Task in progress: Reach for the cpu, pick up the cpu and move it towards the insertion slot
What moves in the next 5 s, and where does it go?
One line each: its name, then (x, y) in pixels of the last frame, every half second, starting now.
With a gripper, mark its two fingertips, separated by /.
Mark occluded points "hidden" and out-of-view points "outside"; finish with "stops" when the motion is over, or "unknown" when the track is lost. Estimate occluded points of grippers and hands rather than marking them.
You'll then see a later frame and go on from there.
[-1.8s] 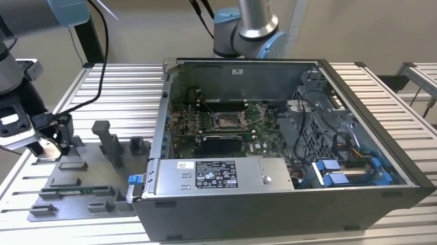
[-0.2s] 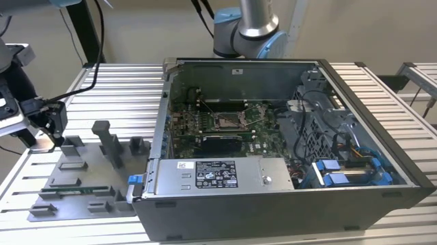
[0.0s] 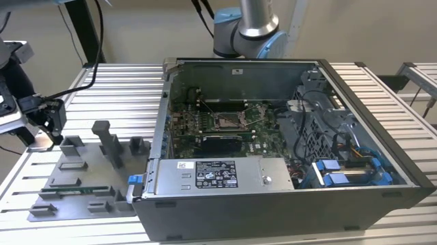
silver square CPU: (40, 142) (38, 140) (35, 137) (32, 133) (28, 128) (24, 124) (20, 119) (16, 114) (13, 109) (9, 103) (8, 101)
gripper: (44, 141)/(44, 141) (42, 139)/(42, 139) (39, 135)/(39, 135) (37, 131)/(37, 131) (33, 127)/(33, 127) (30, 123)/(30, 123) (26, 117)/(26, 117) (23, 112)/(23, 112) (19, 107)/(19, 107) (16, 102)/(16, 102) (14, 99)/(14, 99)

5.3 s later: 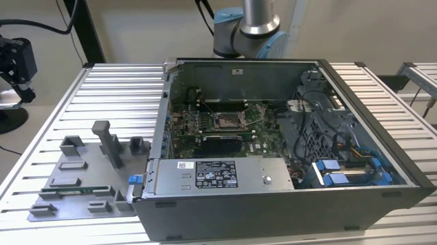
silver square CPU: (7, 100) (7, 100) (7, 100) (9, 100) (14, 99) (20, 99) (25, 99) (32, 99) (41, 98) (48, 98) (56, 98)
gripper: (14, 99)/(14, 99) (14, 99)/(14, 99) (14, 99)/(14, 99) (17, 99)/(17, 99) (22, 99)/(22, 99) (27, 99)/(27, 99) (32, 99)/(32, 99) (39, 99)/(39, 99) (48, 99)/(48, 99) (55, 99)/(55, 99) (63, 99)/(63, 99)

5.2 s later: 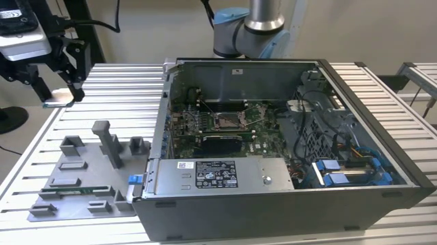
silver square CPU: (59, 98) (67, 98) (74, 98) (80, 97) (86, 97) (93, 97) (98, 97) (103, 97) (108, 97) (112, 97) (117, 96)
gripper: (66, 99)/(66, 99) (73, 99)/(73, 99) (80, 99)/(80, 99) (86, 99)/(86, 99) (93, 99)/(93, 99) (98, 99)/(98, 99) (104, 99)/(104, 99) (108, 99)/(108, 99) (113, 99)/(113, 99) (117, 99)/(117, 99) (121, 99)/(121, 99)

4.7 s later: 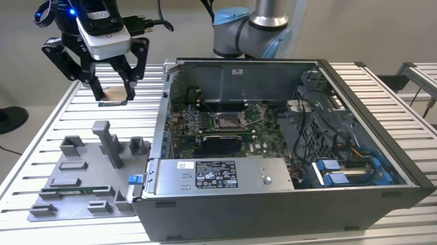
silver square CPU: (113, 97) (119, 96) (122, 96) (129, 96) (137, 96) (141, 96) (144, 95) (148, 95) (152, 95) (156, 95) (161, 95)
gripper: (119, 99)/(119, 99) (123, 99)/(123, 99) (127, 99)/(127, 99) (131, 99)/(131, 99) (141, 99)/(141, 99) (145, 99)/(145, 99) (148, 99)/(148, 99) (152, 99)/(152, 99) (156, 99)/(156, 99) (160, 99)/(160, 99) (164, 99)/(164, 99)

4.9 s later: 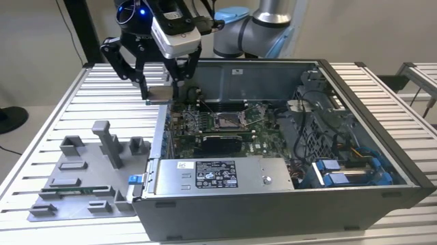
silver square CPU: (160, 95) (168, 95) (177, 95) (191, 94) (204, 94) (217, 94) (229, 93) (240, 93) (249, 92) (257, 92) (261, 92)
gripper: (163, 99)/(163, 99) (169, 99)/(169, 99) (180, 99)/(180, 99) (193, 99)/(193, 99) (205, 99)/(205, 99) (217, 98)/(217, 98) (228, 98)/(228, 98) (239, 98)/(239, 98) (249, 98)/(249, 98) (258, 98)/(258, 98) (262, 98)/(262, 98)

